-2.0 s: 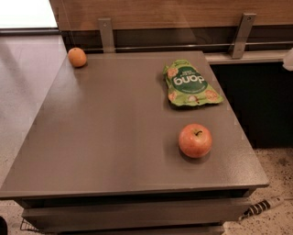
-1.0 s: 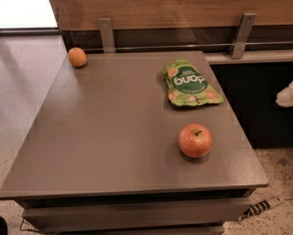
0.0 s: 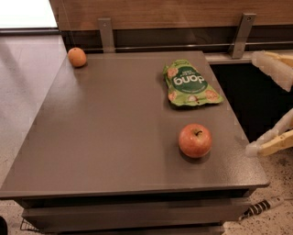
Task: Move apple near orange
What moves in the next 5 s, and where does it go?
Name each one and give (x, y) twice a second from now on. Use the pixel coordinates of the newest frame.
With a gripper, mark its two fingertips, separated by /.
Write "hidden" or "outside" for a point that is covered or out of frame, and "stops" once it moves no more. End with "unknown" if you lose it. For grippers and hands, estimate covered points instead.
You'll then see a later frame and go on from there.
red apple: (195, 141) (195, 141) (195, 141) (195, 141) (195, 141) (195, 141) (195, 141) (195, 140) (194, 139) (193, 137) (193, 134)
robot gripper: (248, 151)/(254, 58) (243, 151)/(250, 65) (233, 155)/(242, 84) (223, 159)/(233, 94) (209, 168)/(219, 106) (200, 168)/(210, 107) (191, 169)/(201, 108) (184, 167)/(192, 114) (179, 156)/(185, 120) (178, 151)/(183, 121) (179, 147)/(184, 118)

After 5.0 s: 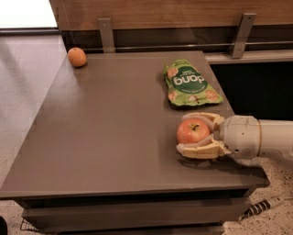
red apple: (193, 134) (202, 101) (196, 76) (183, 55) (171, 35) (154, 38) (137, 42) (124, 47) (118, 54) (112, 60) (105, 65)
robot gripper: (179, 147)/(184, 118) (186, 111)/(193, 85) (181, 84)/(188, 62) (168, 62)/(176, 43) (156, 40)/(164, 25) (140, 42)/(148, 28) (123, 45)/(131, 31) (110, 50)/(117, 38) (104, 56)/(111, 45) (99, 63)/(105, 51) (92, 67)/(99, 56)

